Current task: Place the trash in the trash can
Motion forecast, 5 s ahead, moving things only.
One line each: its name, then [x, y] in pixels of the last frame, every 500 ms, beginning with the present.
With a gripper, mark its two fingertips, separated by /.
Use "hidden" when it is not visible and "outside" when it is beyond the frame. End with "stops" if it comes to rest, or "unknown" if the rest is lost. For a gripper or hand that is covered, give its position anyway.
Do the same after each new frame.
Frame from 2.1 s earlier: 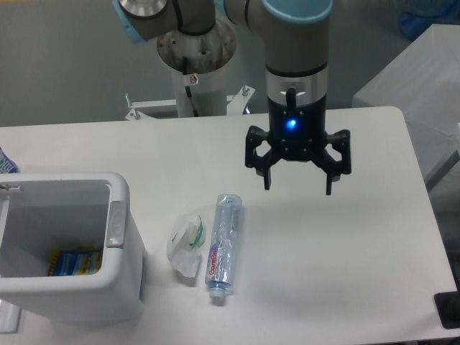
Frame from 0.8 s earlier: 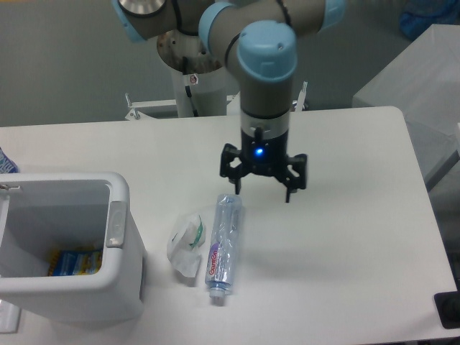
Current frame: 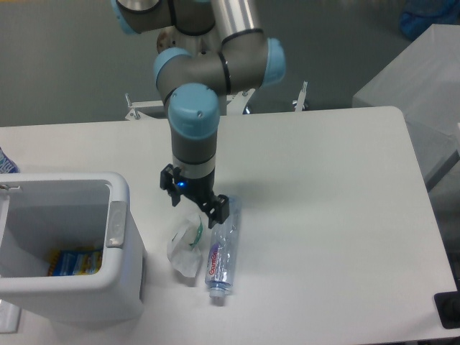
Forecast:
crumpled white and green wrapper: [186, 244] [186, 244] [183, 251] [187, 251] [194, 243] [209, 241] [141, 218] [68, 209] [56, 233] [72, 259] [70, 259]
gripper: [210, 224]/[177, 204] [198, 232]/[171, 214] [185, 227]/[185, 227] [198, 225]/[198, 225] [207, 210]/[207, 210] [221, 204]/[221, 204] [146, 171]/[146, 171] [73, 160]/[73, 160] [68, 182]/[50, 172] [120, 186]/[65, 159] [255, 230]/[204, 218]

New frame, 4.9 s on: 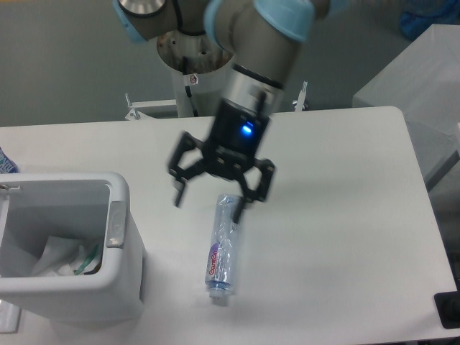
clear plastic bottle: [224, 245] [224, 245] [224, 245] [224, 245] [224, 245] [224, 245] [224, 245] [224, 245] [224, 245] [229, 245] [253, 246]
gripper: [236, 220]/[184, 206] [285, 268]/[237, 264] [269, 287]/[222, 284] [244, 291]/[200, 291] [239, 297]/[198, 297] [242, 301]/[205, 301] [235, 301]/[204, 300] [235, 300]/[206, 299] [229, 301]/[210, 301] [228, 301]/[212, 300] [266, 301]/[248, 303]

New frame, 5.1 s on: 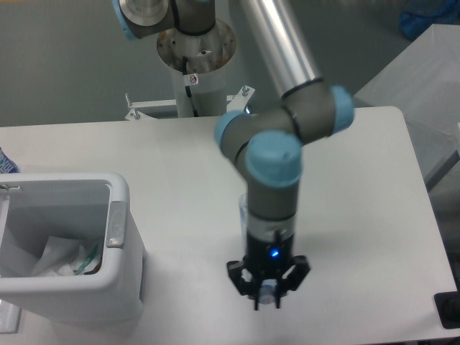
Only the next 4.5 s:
clear plastic bottle: [259, 247] [263, 250] [191, 219] [101, 208] [52, 206] [46, 232] [47, 237] [76, 253] [88, 250] [89, 250]
gripper: [277, 302]/[258, 304] [314, 311]/[289, 313] [194, 267]/[163, 263] [72, 236]/[37, 228] [13, 247]/outside [12, 282]/outside [18, 288]/outside [27, 290]/outside [119, 283]/[48, 268] [277, 259]/[211, 255]

